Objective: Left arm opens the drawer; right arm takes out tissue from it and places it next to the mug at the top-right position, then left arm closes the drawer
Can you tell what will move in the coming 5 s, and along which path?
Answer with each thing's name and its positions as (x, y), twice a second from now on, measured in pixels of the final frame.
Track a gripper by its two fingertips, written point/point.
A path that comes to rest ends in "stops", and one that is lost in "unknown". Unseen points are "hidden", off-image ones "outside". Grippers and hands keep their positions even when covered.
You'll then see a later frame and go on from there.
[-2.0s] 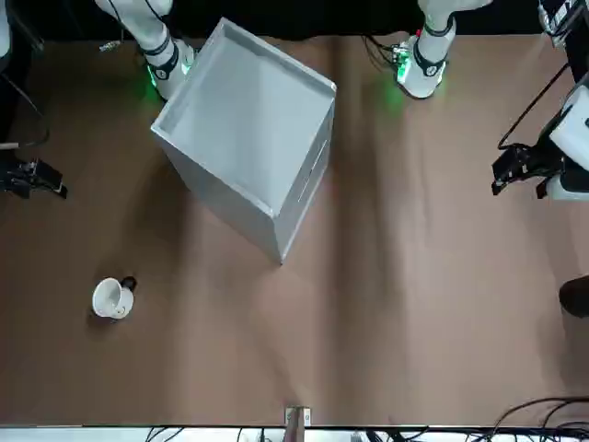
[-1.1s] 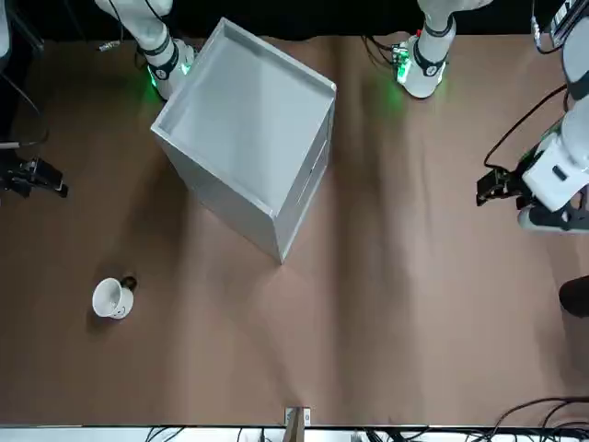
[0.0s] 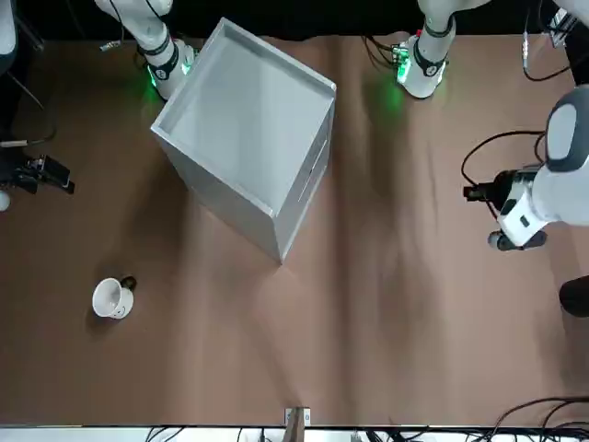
left gripper: (73, 192)/(35, 192) (76, 192)/(38, 193) (84, 192)/(46, 194) stops
right gripper: (465, 195)/(489, 203) (422, 187)/(432, 213) (369, 197)/(374, 227) (341, 201)/(349, 230) (325, 195)/(334, 222) (318, 189)/(324, 214) (314, 187)/(320, 211) (310, 185)/(316, 208) (308, 184)/(313, 204) (307, 184)/(311, 202) (307, 183)/(311, 200)

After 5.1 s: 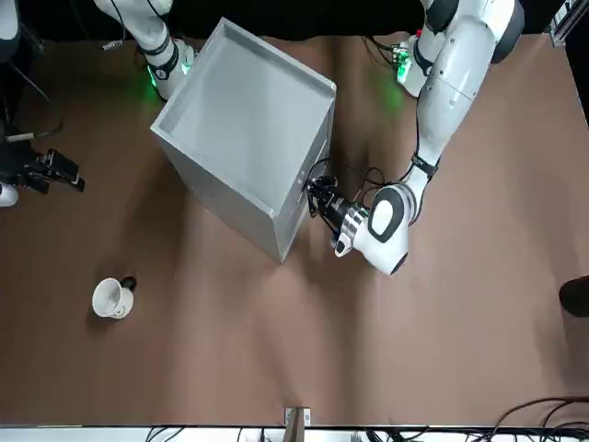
grey-fronted wooden drawer: (266, 151) (266, 151) (266, 151) (266, 151) (267, 152) (283, 162) (304, 176) (324, 188) (333, 194) stops
green and yellow tissue pack: hidden hidden hidden hidden hidden (294, 184) (312, 196) (332, 209) (340, 215) stops
left gripper: (83, 190)/(47, 192) (81, 190)/(45, 192) (83, 190)/(47, 192) (84, 190)/(48, 192) (85, 190)/(49, 192) (85, 190)/(49, 193) (87, 190)/(52, 195) (109, 194)/(73, 203) (150, 192)/(114, 205) (196, 194)/(159, 201) (246, 191)/(211, 192)
right gripper: (307, 183)/(311, 199) (307, 183)/(310, 196) (307, 183)/(309, 192) (308, 183)/(309, 190) (308, 182)/(309, 189) (324, 192)/(325, 198) (343, 205)/(344, 211) (365, 217)/(365, 223) (375, 221)/(375, 227) (375, 220)/(375, 227) (380, 222)/(384, 233)

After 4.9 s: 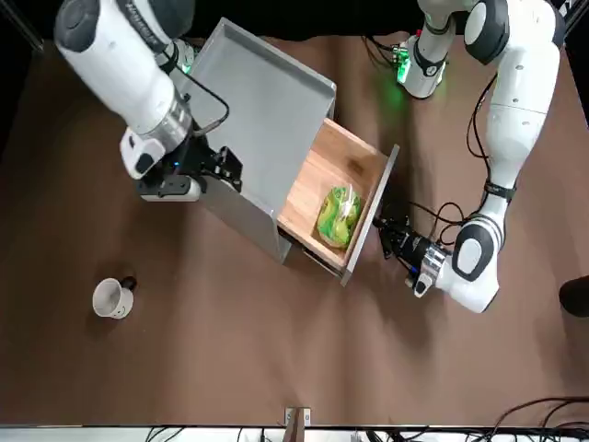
green and yellow tissue pack: (339, 216) (339, 216) (339, 216) (339, 216) (339, 216) (339, 216) (340, 217) (340, 217) (337, 217) (309, 228) (259, 252)
left gripper: (239, 191)/(204, 192) (288, 192)/(254, 190) (325, 195)/(291, 191) (349, 197)/(316, 194) (356, 200)/(325, 196) (356, 208)/(329, 202) (353, 205)/(340, 201) (351, 202)/(342, 200) (347, 202)/(339, 198) (320, 212)/(312, 209) (271, 233)/(262, 232)
right gripper: (375, 221)/(377, 231) (416, 226)/(428, 245) (462, 215)/(481, 229) (504, 194)/(524, 198) (503, 197)/(521, 192) (488, 190)/(532, 190) (496, 188)/(540, 190) (489, 188)/(533, 192) (488, 186)/(532, 191) (479, 196)/(518, 201) (465, 215)/(495, 220)

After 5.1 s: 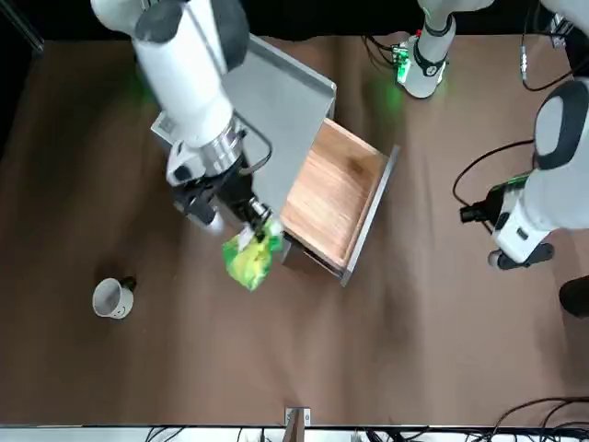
grey-fronted wooden drawer: (332, 194) (332, 194) (331, 194) (304, 176) (290, 167) (280, 160) (270, 154) (268, 152) stops
green and yellow tissue pack: (252, 255) (186, 265) (118, 278) (134, 295) (143, 299) (147, 300) stops
left gripper: (264, 236)/(256, 235) (194, 248)/(187, 250) (122, 262)/(119, 268) (137, 281)/(134, 289) (146, 286)/(143, 293) (150, 286)/(147, 294) (150, 282)/(144, 292) (119, 252)/(93, 266) (74, 209)/(58, 215) (38, 171)/(30, 169) (39, 153)/(31, 150)
right gripper: (463, 217)/(491, 223) (422, 221)/(430, 239) (383, 222)/(392, 247) (345, 205)/(353, 231) (329, 195)/(335, 221) (319, 187)/(323, 213) (309, 179)/(313, 205) (306, 176)/(310, 202) stops

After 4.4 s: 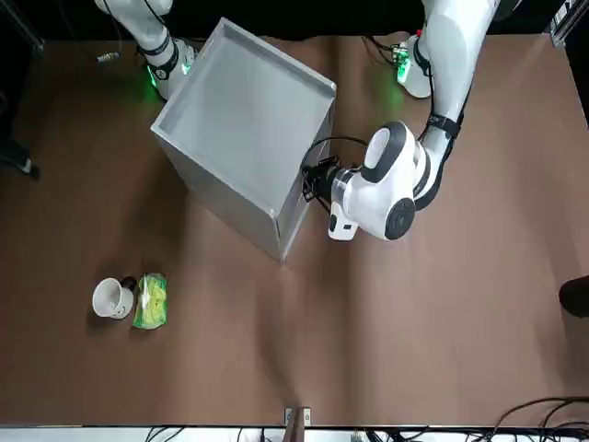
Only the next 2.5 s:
left gripper: (38, 175)/(29, 173) (39, 157)/(31, 154) (40, 138)/(32, 134) (38, 140)/(31, 136) (40, 140)/(32, 136) (43, 138)/(36, 134)
right gripper: (304, 172)/(307, 198) (305, 173)/(308, 199) (306, 173)/(309, 201) (366, 223)/(378, 245) (432, 250)/(443, 259) (488, 216)/(517, 217)

